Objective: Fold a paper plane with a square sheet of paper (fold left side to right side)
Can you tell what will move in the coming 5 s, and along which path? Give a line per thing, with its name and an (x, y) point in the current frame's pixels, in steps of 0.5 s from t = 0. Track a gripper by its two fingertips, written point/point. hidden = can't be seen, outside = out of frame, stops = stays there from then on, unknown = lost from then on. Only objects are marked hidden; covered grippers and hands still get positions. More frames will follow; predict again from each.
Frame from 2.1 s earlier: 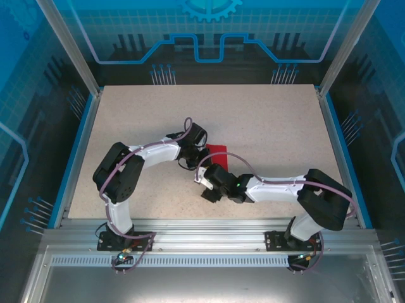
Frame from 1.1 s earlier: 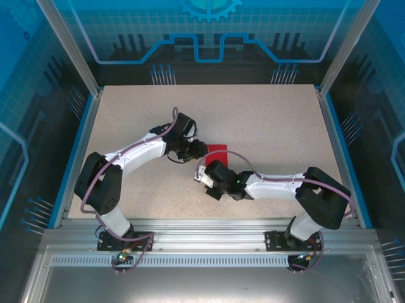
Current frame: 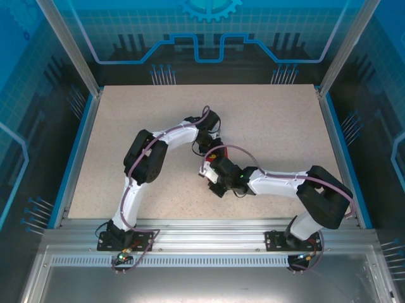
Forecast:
robot's left gripper: (217, 158)/(222, 157) (217, 158)/(222, 157) (217, 158)/(222, 157) (217, 158)/(222, 157) (217, 158)/(222, 157) (217, 158)/(222, 157) (218, 158)/(223, 157) (214, 150)/(220, 149) (217, 159)/(222, 158) (215, 168)/(219, 166) (214, 171)/(218, 169)
robot's right gripper: (211, 182)/(211, 182) (219, 171)/(219, 171) (224, 167)/(224, 167) (226, 165)/(226, 165) (227, 167)/(227, 167) stops

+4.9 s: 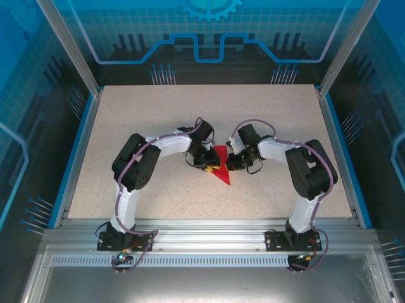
robot's left gripper: (214, 170)/(218, 169) (214, 171)/(218, 169) (214, 171)/(218, 169) (214, 171)/(218, 169) (214, 171)/(218, 169) (214, 170)/(218, 169) (211, 161)/(217, 160) (219, 172)/(222, 172) (219, 176)/(221, 176) (217, 176)/(219, 175) (204, 163)/(206, 163)
robot's right gripper: (227, 169)/(227, 169) (228, 164)/(232, 164) (222, 180)/(225, 180) (221, 181)/(224, 181) (223, 183)/(227, 183) (226, 184)/(228, 184) stops

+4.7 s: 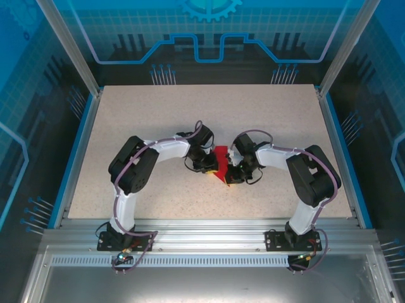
robot's left gripper: (214, 172)/(216, 171) (201, 161)/(204, 160) (213, 163)/(216, 163) (216, 172)/(219, 171) stops
robot's right gripper: (228, 184)/(228, 184) (228, 184)/(228, 184) (228, 184)/(228, 184) (228, 184)/(228, 184) (228, 184)/(228, 184) (224, 182)/(224, 182) (226, 181)/(226, 181) (227, 181)/(227, 181) (237, 184)/(237, 184) (233, 179)/(233, 179) (230, 179)/(230, 179)

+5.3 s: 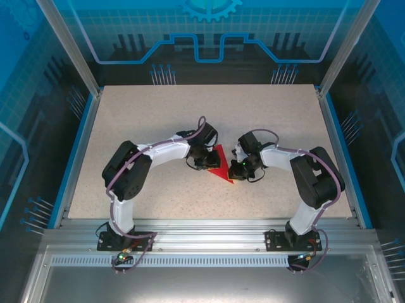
robot's left gripper: (215, 168)/(218, 168) (220, 174)/(222, 174) (219, 176)/(221, 175) (210, 170)/(212, 170) (190, 164)/(199, 161) (194, 170)/(204, 165) (203, 171)/(213, 165) (212, 167)/(216, 164) (213, 165)/(216, 163) (213, 164)/(217, 162) (213, 162)/(218, 160)
robot's right gripper: (230, 179)/(230, 179) (230, 179)/(230, 179) (230, 179)/(230, 179) (230, 179)/(230, 179) (232, 184)/(232, 184) (230, 176)/(237, 176) (229, 175)/(238, 174) (231, 182)/(243, 177) (221, 186)/(232, 177) (222, 186)/(231, 178) (225, 181)/(228, 179)

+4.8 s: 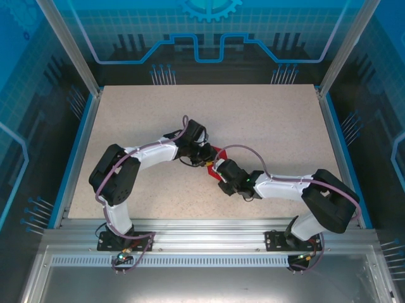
robot's left gripper: (214, 162)/(217, 161) (205, 157)/(215, 153) (194, 160)/(203, 155) (211, 166)/(218, 163) (215, 168)/(221, 165) stops
robot's right gripper: (224, 183)/(229, 178) (226, 181)/(226, 181) (226, 178)/(226, 178) (227, 177)/(227, 177) (227, 179)/(228, 178) (230, 170)/(235, 169) (225, 165)/(229, 166) (226, 169)/(227, 169) stops

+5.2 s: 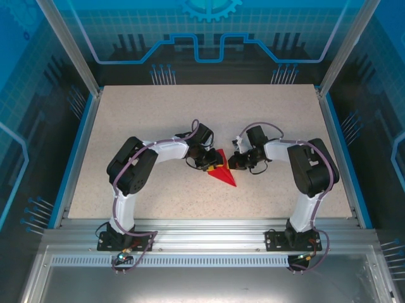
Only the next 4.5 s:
robot's left gripper: (215, 169)/(221, 166) (216, 162)/(223, 159) (221, 159)/(226, 156) (219, 162)/(225, 160) (218, 165)/(223, 162) stops
robot's right gripper: (228, 168)/(228, 168) (227, 168)/(227, 168) (227, 168)/(227, 168) (227, 168)/(227, 168) (226, 167)/(229, 168) (226, 173)/(230, 174) (223, 177)/(227, 177) (225, 180)/(229, 181) (227, 183)/(230, 184) (232, 188)/(235, 188)

